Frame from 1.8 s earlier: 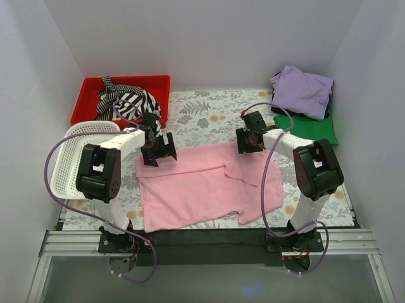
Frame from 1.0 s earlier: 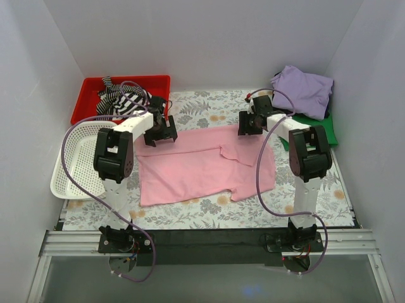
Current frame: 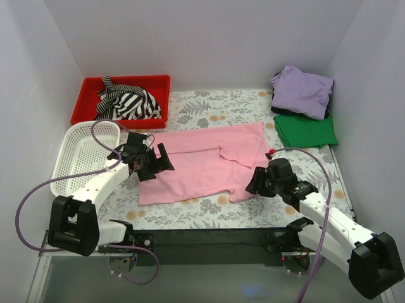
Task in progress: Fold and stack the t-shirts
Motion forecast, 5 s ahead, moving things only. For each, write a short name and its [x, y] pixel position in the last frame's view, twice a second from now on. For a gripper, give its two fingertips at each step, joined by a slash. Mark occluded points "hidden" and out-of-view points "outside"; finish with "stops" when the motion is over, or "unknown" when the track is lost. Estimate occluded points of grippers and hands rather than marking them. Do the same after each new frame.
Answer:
robot's right gripper: [246, 188]/[255, 190] [244, 196]/[254, 199] [248, 197]/[248, 197] [246, 185]/[246, 185] [242, 170]/[242, 170] [237, 147]/[245, 147] [249, 173]/[258, 174] [245, 181]/[253, 183] [248, 181]/[249, 181] [254, 163]/[254, 163] [257, 149]/[257, 149]

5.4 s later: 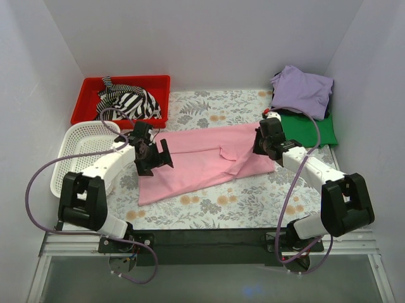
robot's left gripper: [153, 174]/[173, 166] [148, 188]/[168, 179] [150, 195]/[172, 190] [154, 202]/[173, 197] [150, 192]/[171, 187] [159, 188]/[178, 178] [159, 204]/[175, 188] [153, 203]/[168, 189] [154, 204]/[165, 193] [157, 200]/[160, 197] [158, 199]/[160, 197]
robot's right gripper: [256, 147]/[256, 147] [253, 146]/[253, 146] [252, 147]/[252, 147] [252, 147]/[252, 147] [251, 148]/[251, 148] [250, 149]/[250, 149] [248, 148]/[248, 148] [245, 149]/[245, 149] [245, 148]/[246, 148] [241, 153]/[248, 154] [239, 164]/[245, 165]

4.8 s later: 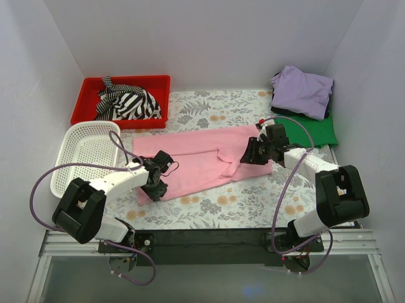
pink t-shirt: [199, 160] [198, 160] [197, 159] [196, 159] [195, 158] [195, 158] [195, 158] [205, 157] [209, 157] [212, 157] [213, 157]
robot's left gripper: [158, 199]/[160, 197] [158, 199]/[160, 197] [158, 199]/[161, 197] [159, 198]/[161, 196] [160, 198]/[162, 196] [160, 197]/[162, 196] [160, 197]/[162, 196] [164, 192]/[166, 191] [174, 183]/[175, 182] [173, 183]/[174, 183] [168, 188]/[170, 187]
robot's right gripper: [241, 161]/[246, 161] [238, 165]/[243, 166] [235, 166]/[240, 167] [233, 163]/[239, 164] [234, 161]/[234, 161] [233, 155]/[236, 155] [232, 145]/[236, 145] [246, 146]/[251, 146] [249, 147]/[255, 148] [252, 162]/[258, 164] [250, 162]/[255, 163]

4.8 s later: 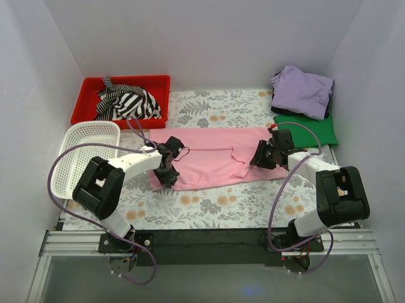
pink t-shirt: [214, 157] [212, 157] [211, 155] [210, 155] [209, 154] [208, 153] [208, 151] stops
robot's left gripper: [170, 186]/[171, 185] [168, 188]/[170, 187] [168, 188]/[169, 187] [167, 188]/[169, 187] [167, 188]/[169, 187] [163, 188]/[165, 187] [162, 179]/[164, 179] [154, 174]/[160, 172] [153, 167]/[154, 167] [151, 160]/[152, 160] [139, 161]/[154, 158]
robot's right gripper: [251, 163]/[257, 165] [250, 162]/[254, 163] [247, 158]/[253, 160] [245, 155]/[251, 156] [247, 156]/[247, 156] [250, 144]/[250, 144] [252, 149]/[252, 149] [252, 143]/[252, 143] [251, 144]/[251, 144] [251, 143]/[251, 143] [249, 142]/[254, 143]

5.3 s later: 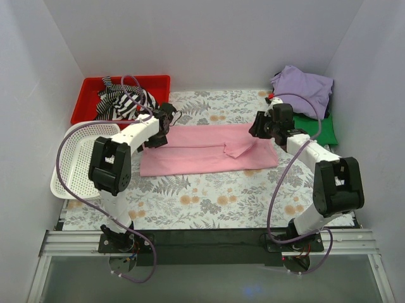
robot's left gripper: [138, 151]/[154, 147] [153, 149]/[168, 144] [156, 149]/[171, 144] [155, 150]/[170, 146] [155, 151]/[169, 147] [154, 153]/[169, 149] [156, 153]/[171, 148] [156, 153]/[171, 149] [156, 153]/[171, 149] [159, 140]/[174, 136] [163, 152]/[177, 148]
robot's right gripper: [250, 130]/[255, 131] [247, 138]/[251, 138] [245, 153]/[250, 154] [239, 141]/[243, 141] [232, 128]/[236, 129] [240, 125]/[246, 125] [235, 148]/[240, 148] [223, 136]/[228, 136] [223, 132]/[229, 132] [239, 139]/[245, 139] [233, 127]/[238, 127]

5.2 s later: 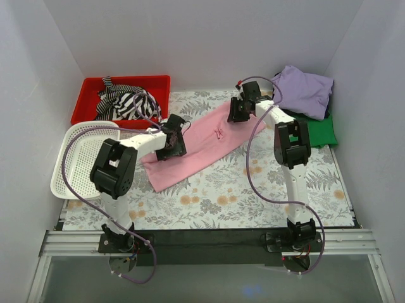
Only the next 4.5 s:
pink t-shirt: [202, 143] [206, 153] [206, 156] [205, 157] [199, 160] [195, 161] stops
robot's left gripper: [166, 160]/[181, 157] [188, 198]/[204, 195] [192, 167]/[210, 165] [176, 173]/[193, 172] [172, 170]/[188, 169] [171, 171]/[187, 169] [169, 177]/[185, 175] [171, 177]/[187, 174] [171, 174]/[187, 172] [170, 172]/[186, 170]
robot's right gripper: [228, 121]/[233, 121] [215, 115]/[222, 116] [220, 117]/[227, 116] [226, 131]/[234, 128] [215, 137]/[223, 133] [214, 140]/[222, 136] [212, 137]/[220, 134] [206, 140]/[214, 137] [210, 134]/[219, 130] [211, 137]/[219, 133]

